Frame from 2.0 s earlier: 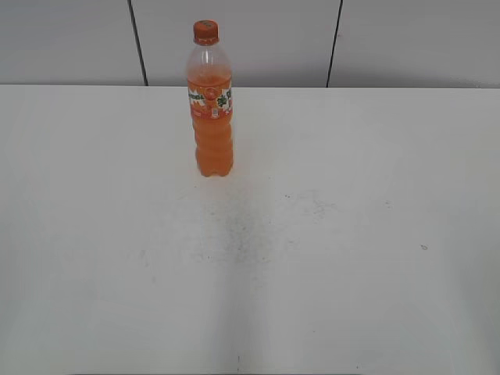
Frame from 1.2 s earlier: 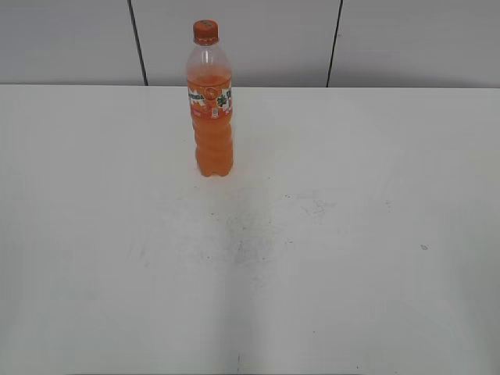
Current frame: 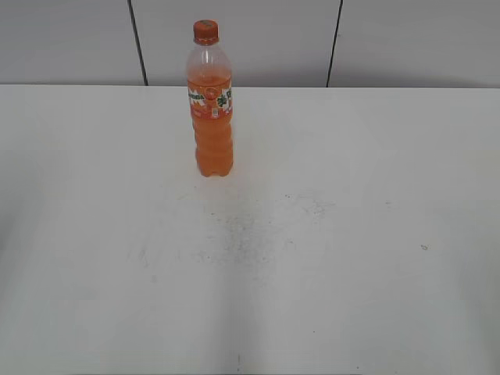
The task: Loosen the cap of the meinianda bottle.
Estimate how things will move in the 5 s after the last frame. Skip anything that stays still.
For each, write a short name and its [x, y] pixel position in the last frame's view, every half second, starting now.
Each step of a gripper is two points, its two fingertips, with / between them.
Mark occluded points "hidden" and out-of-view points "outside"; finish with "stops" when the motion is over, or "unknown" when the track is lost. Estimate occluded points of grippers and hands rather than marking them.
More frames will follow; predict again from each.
orange Mirinda soda bottle: [211, 106] [211, 106] [211, 106] [211, 106] [211, 106] [209, 103] [259, 118] [351, 131] [415, 175] [399, 183] [395, 180]
orange bottle cap: [205, 31] [205, 31] [205, 31] [205, 31] [205, 31] [202, 27] [267, 40] [371, 48] [446, 95] [423, 107] [417, 103]
robot's left gripper: outside outside [75, 85]/[90, 97] [157, 107]/[165, 125] [213, 113]/[221, 132] [220, 115]/[226, 128] [237, 132]/[239, 145] [356, 136]/[364, 156] [410, 193]/[422, 218] [391, 199]/[404, 223] [388, 196]/[402, 218]

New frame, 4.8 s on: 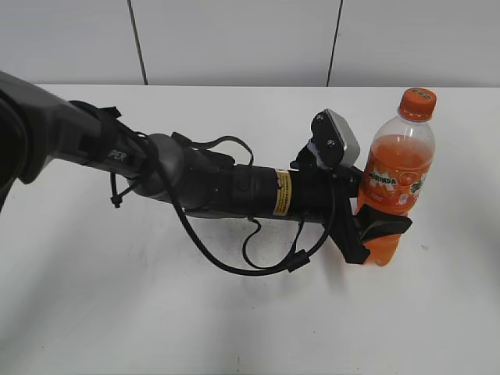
robot's right gripper: outside [415, 80]/[452, 70] [403, 93]/[438, 85] [408, 100]/[440, 91] [408, 108]/[430, 101] [424, 117]/[419, 96] [409, 78]/[436, 45] [417, 98]/[458, 90] [414, 107]/[438, 102] [431, 114]/[426, 93] [437, 109]/[434, 67]

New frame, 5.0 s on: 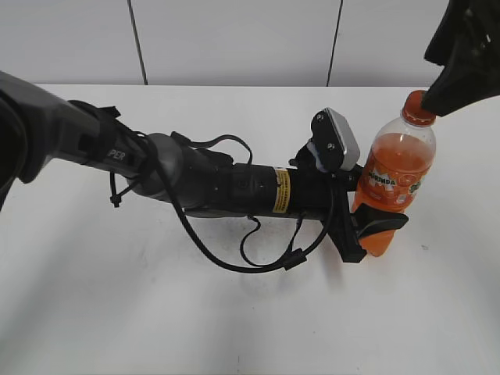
robot's right gripper: [437, 105]/[436, 62] [418, 86]/[459, 75] [415, 101]/[438, 94] [427, 111]/[428, 91] [431, 116]/[426, 83] [425, 76]/[469, 65] [412, 101]/[436, 96] [427, 116]/[423, 94] [427, 122]/[422, 81] [421, 76]/[468, 69] [408, 107]/[433, 104]

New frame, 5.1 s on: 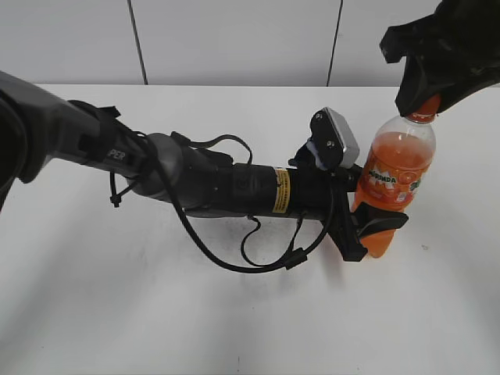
robot's right gripper: [408, 108]/[433, 104] [431, 120]/[426, 98] [432, 122]/[422, 93] [431, 86]/[454, 55] [400, 95]/[445, 89] [414, 96]/[441, 92] [424, 105]/[430, 86] [431, 102]/[428, 85] [435, 95]/[434, 65] [417, 79]/[453, 71] [408, 103]/[436, 97]

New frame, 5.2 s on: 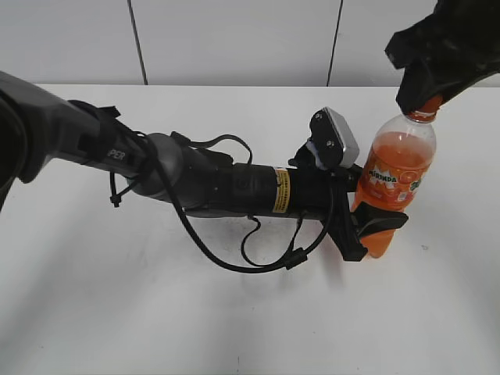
orange bottle cap: [424, 101] [428, 96] [428, 94] [424, 94] [420, 97] [420, 95] [422, 97] [422, 97] [422, 97] [421, 94] [414, 90]
robot's right gripper: [412, 105]/[435, 98] [438, 110]/[433, 89] [429, 104]/[424, 82] [421, 105]/[416, 84] [416, 102]/[410, 72] [414, 69]/[434, 44] [408, 70]/[452, 62] [405, 100]/[451, 93] [399, 104]/[438, 98] [412, 106]/[433, 97] [420, 109]/[420, 88]

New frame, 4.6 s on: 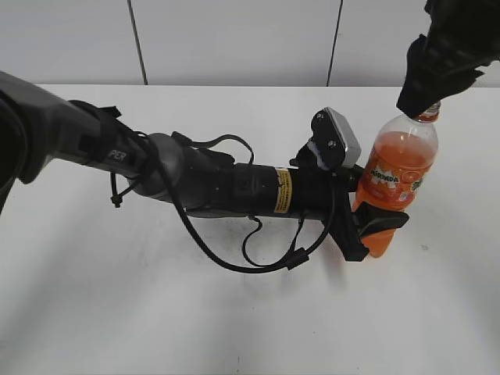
orange Mirinda soda bottle: [395, 175] [395, 175] [395, 175] [395, 175] [395, 174] [395, 173] [393, 171] [393, 171] [394, 174] [388, 173] [385, 173]
orange bottle cap: [421, 94] [413, 88] [436, 56] [497, 109] [474, 153] [447, 196] [445, 204] [445, 207] stops
robot's left gripper: [383, 192]/[397, 215] [384, 192]/[398, 215] [384, 192]/[398, 215] [384, 192]/[398, 215] [384, 192]/[398, 215] [384, 189]/[398, 212] [383, 187]/[397, 210] [382, 187]/[396, 209] [382, 194]/[395, 218] [355, 198]/[369, 233] [307, 220]/[309, 253]
robot's right gripper: [415, 109]/[430, 94] [410, 105]/[411, 85] [411, 66]/[428, 56] [495, 113]/outside [455, 186]/[475, 183] [447, 193]/[466, 191] [445, 200]/[465, 199] [435, 206]/[472, 204] [438, 196]/[477, 194] [439, 194]/[478, 193] [446, 170]/[487, 170]

